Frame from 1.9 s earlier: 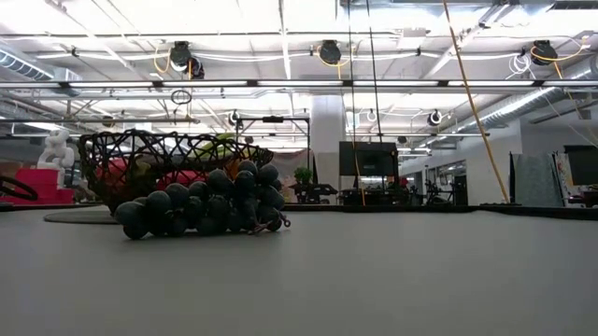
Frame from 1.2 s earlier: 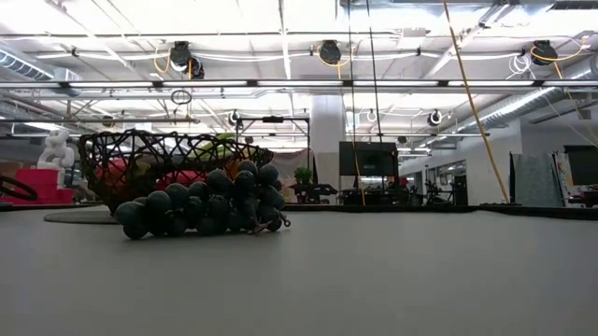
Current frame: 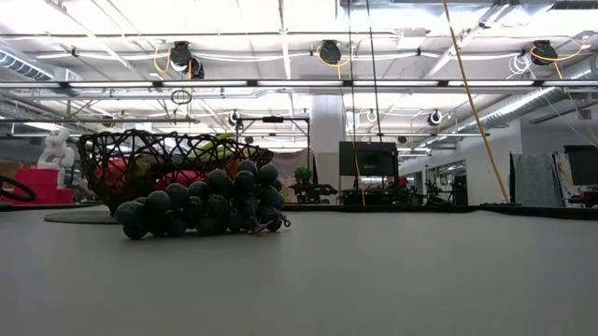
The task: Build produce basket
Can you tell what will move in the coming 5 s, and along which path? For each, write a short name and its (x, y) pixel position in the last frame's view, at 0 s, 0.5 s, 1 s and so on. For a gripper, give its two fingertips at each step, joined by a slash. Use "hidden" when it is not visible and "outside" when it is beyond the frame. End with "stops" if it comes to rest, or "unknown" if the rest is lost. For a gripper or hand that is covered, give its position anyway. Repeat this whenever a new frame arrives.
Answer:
red peach: hidden hidden (204, 22) (169, 76) (155, 122) (154, 162) stops
bunch of dark grapes: (206, 203) (206, 203) (206, 203) (206, 203) (206, 203) (206, 203) (206, 203) (206, 203) (206, 203) (204, 203) (231, 175)
robot's left gripper: outside outside (200, 28)/(216, 14) (156, 76)/(180, 80) (135, 116)/(162, 126) (142, 107)/(175, 116) (164, 70)/(193, 67) (163, 61)/(191, 52) (175, 45)/(199, 26) (174, 41)/(196, 20) (174, 41)/(196, 20)
robot's right gripper: outside outside outside outside outside outside (299, 71)/(306, 99) (319, 140)/(321, 156) (303, 217)/(304, 215) (285, 232)/(285, 229) (285, 228)/(285, 227)

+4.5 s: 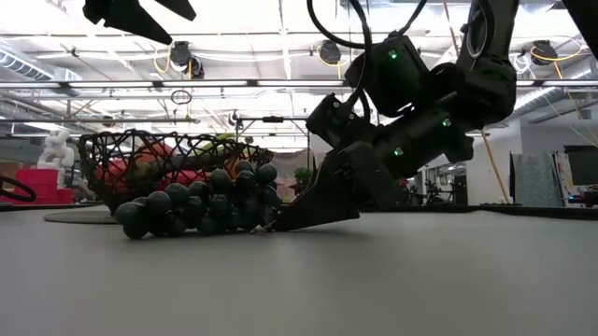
bunch of dark grapes: (204, 203) (231, 175) (258, 146) (286, 117) (310, 21) hidden hidden hidden hidden (334, 3) (329, 9)
robot's left gripper: (174, 41)/(196, 20) (174, 41)/(196, 20) (174, 43)/(195, 20) (177, 40)/(198, 15) (186, 32)/(206, 2) stops
robot's right gripper: (285, 232)/(285, 229) (285, 228)/(285, 227) (311, 216)/(311, 216) (306, 62)/(306, 63) outside outside outside outside outside outside outside

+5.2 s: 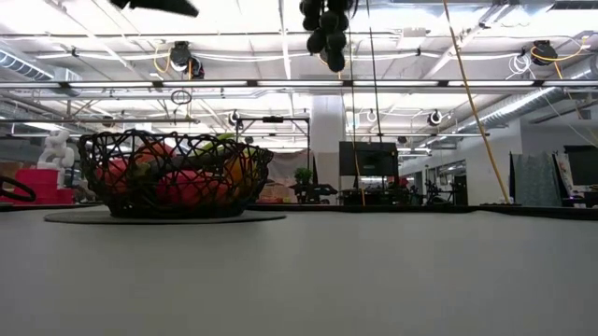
bunch of dark grapes: (326, 13) (325, 29) (324, 45) (323, 55) (327, 52) (318, 52) (245, 38) (216, 90) (202, 141) (194, 160) (194, 160)
robot's left gripper: (199, 15)/outside outside (302, 1)/outside (323, 9)/outside outside outside outside (203, 41)/(203, 41) (210, 112)/(212, 112) (183, 99)/(195, 99) (142, 72)/(145, 66)

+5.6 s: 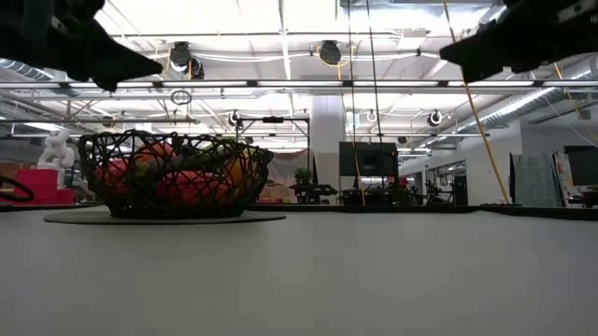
robot's left gripper: (162, 66)/(162, 66) (172, 78)/(172, 78) (172, 78)/(172, 77) (172, 78)/(172, 78) (172, 79)/(172, 78) (172, 80)/(171, 79) (157, 89)/(157, 89) (140, 59)/(139, 59) (137, 46)/(137, 46) (142, 69)/(142, 69) (143, 79)/(141, 78)
robot's right gripper: (442, 49)/(442, 49) (460, 84)/(460, 84) (465, 70)/(465, 70) (454, 64)/(454, 64) (471, 66)/(471, 66) (472, 94)/(472, 94) stops

